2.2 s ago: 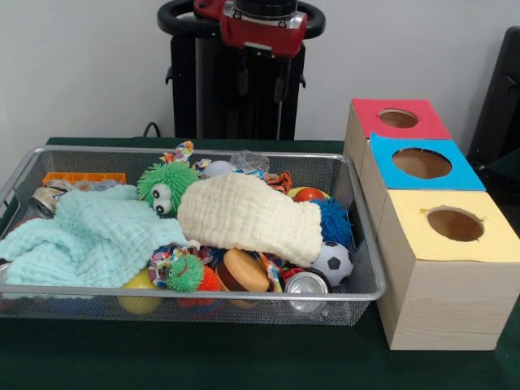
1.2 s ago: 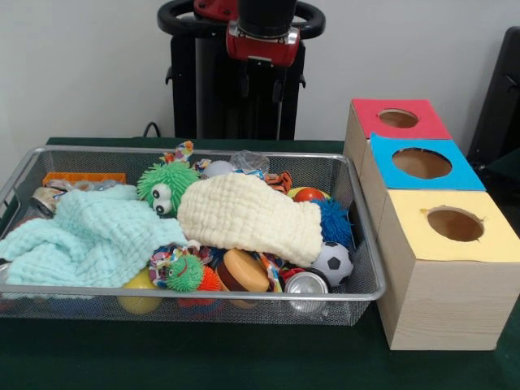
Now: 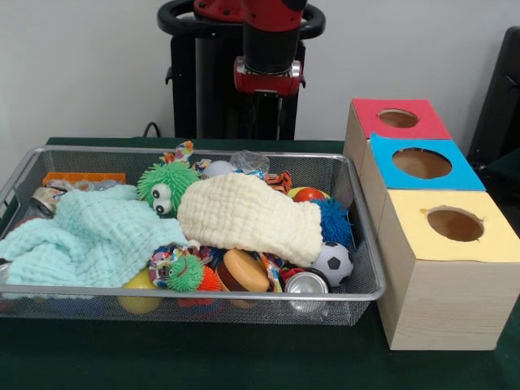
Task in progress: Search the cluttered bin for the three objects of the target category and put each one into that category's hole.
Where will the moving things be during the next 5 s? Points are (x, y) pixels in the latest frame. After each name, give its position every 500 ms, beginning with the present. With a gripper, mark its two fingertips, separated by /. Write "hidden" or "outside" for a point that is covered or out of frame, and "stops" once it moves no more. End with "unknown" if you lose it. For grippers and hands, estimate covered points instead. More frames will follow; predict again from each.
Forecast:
gripper: (275, 125)/(252, 124) (278, 130)/(254, 130) (279, 134)/(256, 134) (280, 135)/(257, 135) (276, 135)/(254, 135) (274, 138)/(251, 138) (272, 141)/(250, 142) (273, 144)/(251, 146) stops

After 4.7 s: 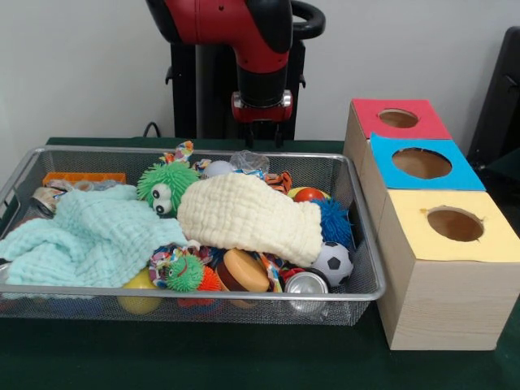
gripper: (274, 147)/(252, 148) (270, 145)/(248, 146) (271, 150)/(249, 151) (276, 158)/(253, 159) (272, 154)/(248, 156) (265, 150)/(241, 152) (259, 151)/(234, 152) (260, 156)/(237, 159) (263, 162)/(239, 165) (261, 166)/(238, 169) (260, 168)/(238, 172)

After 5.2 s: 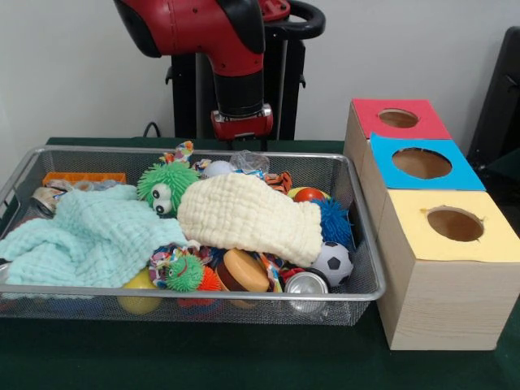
gripper: (259, 168)/(237, 172) (258, 168)/(237, 172) (258, 168)/(237, 172) (242, 172)/(241, 172) (241, 172)/(241, 172) (242, 172)/(242, 172) (242, 172)/(242, 172) (242, 169)/(242, 169) (243, 166)/(243, 166) (249, 171)/(249, 171) (252, 169)/(252, 169)

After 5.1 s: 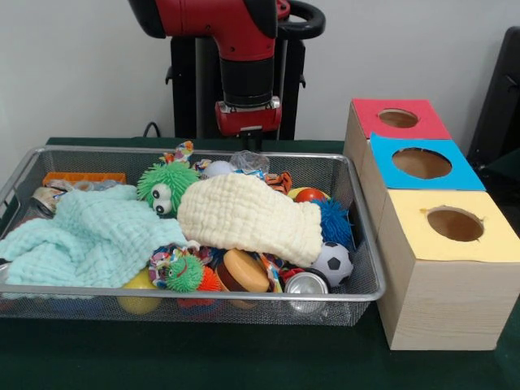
gripper: (252, 169)/(252, 169) (256, 171)/(256, 171) (266, 172)/(263, 173) (276, 170)/(253, 173) (274, 168)/(251, 171) (272, 156)/(248, 158) (266, 149)/(242, 149) (251, 150)/(227, 148) (251, 162)/(226, 160) (243, 169)/(219, 167) (243, 174)/(218, 173)

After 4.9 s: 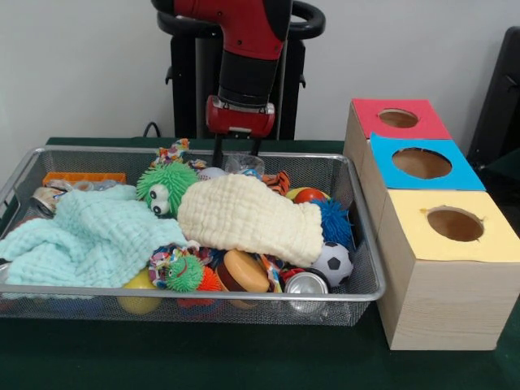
clear crushed plastic bottle: (245, 169) (244, 169) (244, 169) (245, 169) (253, 172) (257, 172) (266, 171) (267, 170) (263, 170) stops
orange toy tiger: (275, 183) (275, 183) (275, 183) (277, 184) (282, 187) (285, 190) (291, 192) stops
gripper: (243, 174)/(218, 172) (233, 175)/(225, 174) (230, 177)/(230, 177) (233, 172)/(231, 172) (249, 172)/(224, 170) (255, 172)/(230, 170) (279, 168)/(255, 167) (285, 162)/(262, 162) (281, 169)/(272, 169) (276, 172)/(276, 172) (265, 167)/(265, 167)

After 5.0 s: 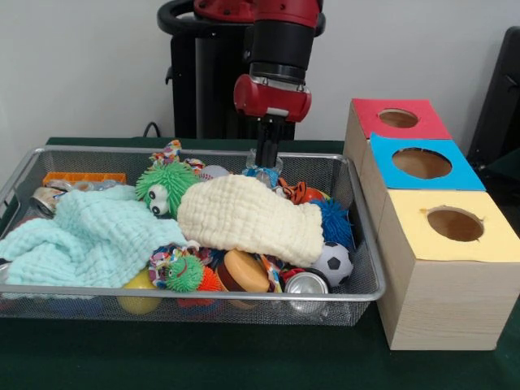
clear crushed plastic bottle: (262, 171) (263, 171) (263, 170) (266, 170) (273, 171) (282, 173) (289, 173) (295, 173) (303, 176) (312, 181) (315, 181)
orange toy tiger: (292, 193) (292, 193) (292, 193) (292, 193) (293, 193) (298, 196) (296, 196) (297, 196) (300, 199) (307, 203) (305, 201)
gripper: (260, 165)/(260, 165) (247, 162)/(241, 161) (241, 163)/(216, 159) (245, 166)/(220, 163) (264, 167)/(240, 167) (276, 166)/(252, 167) (292, 163)/(268, 165) (309, 158)/(285, 160) (317, 159)/(293, 162) (326, 167)/(302, 171) (326, 169)/(302, 173)

